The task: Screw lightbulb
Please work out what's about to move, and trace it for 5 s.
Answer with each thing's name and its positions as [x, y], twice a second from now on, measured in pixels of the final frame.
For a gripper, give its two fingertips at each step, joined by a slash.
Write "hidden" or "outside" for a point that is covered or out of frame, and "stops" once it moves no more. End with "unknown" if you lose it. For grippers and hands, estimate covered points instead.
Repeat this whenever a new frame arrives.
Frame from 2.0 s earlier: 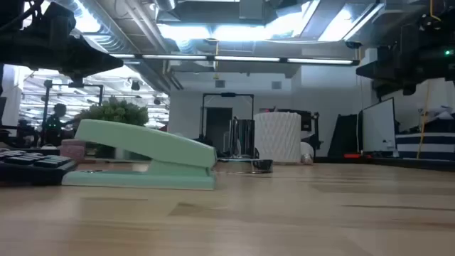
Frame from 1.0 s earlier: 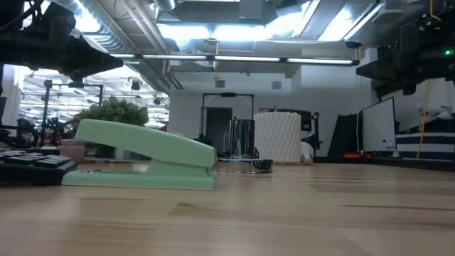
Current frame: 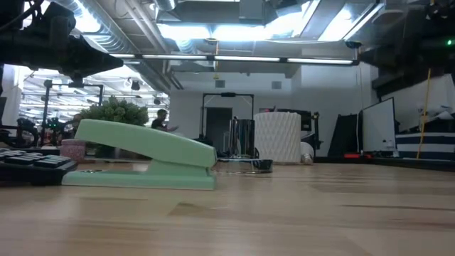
white textured pot: [277, 138] [277, 138] [277, 138] [277, 138] [277, 138] [277, 138] [277, 138] [277, 138] [277, 138] [266, 137] [262, 137]
robot's right gripper: [358, 56]/[358, 57] [360, 40]/[361, 47] [357, 22]/[359, 32] [335, 17]/[343, 24] [323, 49]/[332, 54] [312, 103]/[322, 108] [302, 137]/[312, 142] [303, 141]/[314, 146] [303, 142]/[314, 146] [289, 146]/[299, 152] [287, 150]/[298, 155]

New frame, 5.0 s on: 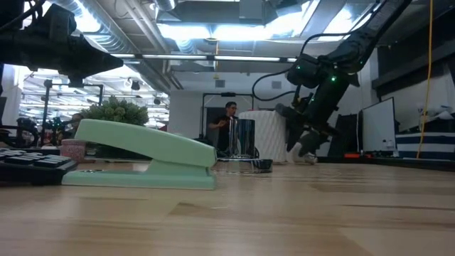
white textured pot: [262, 137] [247, 137] stops
robot's right gripper: [287, 150]/[298, 155] [271, 133]/[280, 139] [268, 129]/[277, 135] [268, 129]/[277, 135] [268, 129]/[277, 135] [270, 131]/[279, 136] [289, 131]/[298, 135] [296, 129]/[310, 135] [297, 134]/[315, 136] [301, 144]/[316, 143] [294, 158]/[309, 156]

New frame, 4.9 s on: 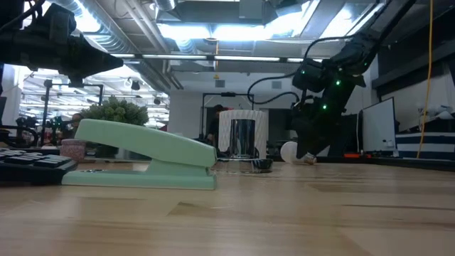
white light bulb: [296, 153] [298, 153] [298, 153] [295, 153] [294, 153] [293, 134] [288, 108] [282, 80] [276, 52] [278, 52] [262, 63]
robot's right gripper: [297, 157]/[312, 155] [293, 164]/[308, 161] [294, 161]/[307, 158] [295, 161]/[302, 160] [293, 161]/[301, 160] [288, 141]/[297, 142] [284, 110]/[291, 115] [274, 69]/[277, 79] [267, 41]/[266, 51] [279, 49]/[278, 60] [250, 72]/[251, 82]

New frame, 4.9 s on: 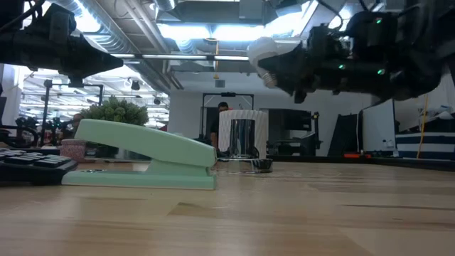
white light bulb: [265, 60] [247, 74] [250, 78] [250, 76] [258, 85] [252, 81] [237, 74] [233, 84] stops
robot's right gripper: [258, 64]/[258, 74] [242, 78]/[242, 88] [246, 84]/[246, 94] [240, 71]/[239, 82] [260, 98]/[259, 109] [245, 77]/[245, 86] [226, 80]/[227, 89] [228, 92]/[229, 100] [228, 97]/[229, 104] stops

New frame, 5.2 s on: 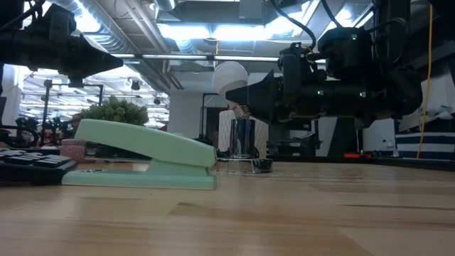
white light bulb: [232, 87] [232, 87] [232, 87] [232, 87] [232, 88] [233, 91] [235, 97] stops
robot's left gripper: [122, 64]/[122, 64] [122, 54]/[122, 54] [134, 52]/[134, 52] [175, 76]/[175, 76] [198, 77]/[198, 76] [199, 95]/[199, 95] [220, 100]/[220, 100] [221, 96]/[221, 96] [218, 101]/[218, 101] [215, 73]/[215, 73] [231, 32]/[231, 32]
robot's right gripper: [228, 96]/[229, 103] [227, 96]/[229, 103] [227, 96]/[229, 103] [227, 96]/[229, 103] [227, 96]/[229, 103] [228, 98]/[231, 105] [228, 106]/[231, 112] [228, 111]/[231, 117] stops

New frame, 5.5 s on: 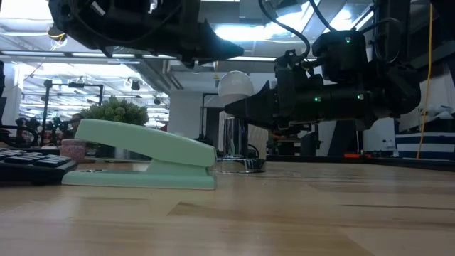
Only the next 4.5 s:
robot's left gripper: [241, 50]/[241, 50] [238, 65]/[238, 65] stops
robot's right gripper: [227, 113]/[230, 118] [227, 112]/[229, 117] [227, 112]/[229, 117] [226, 112]/[230, 119] [226, 111]/[230, 119] [226, 112]/[230, 119] [246, 110]/[248, 118] [260, 92]/[260, 103] [253, 82]/[255, 87] [252, 82]/[253, 85]

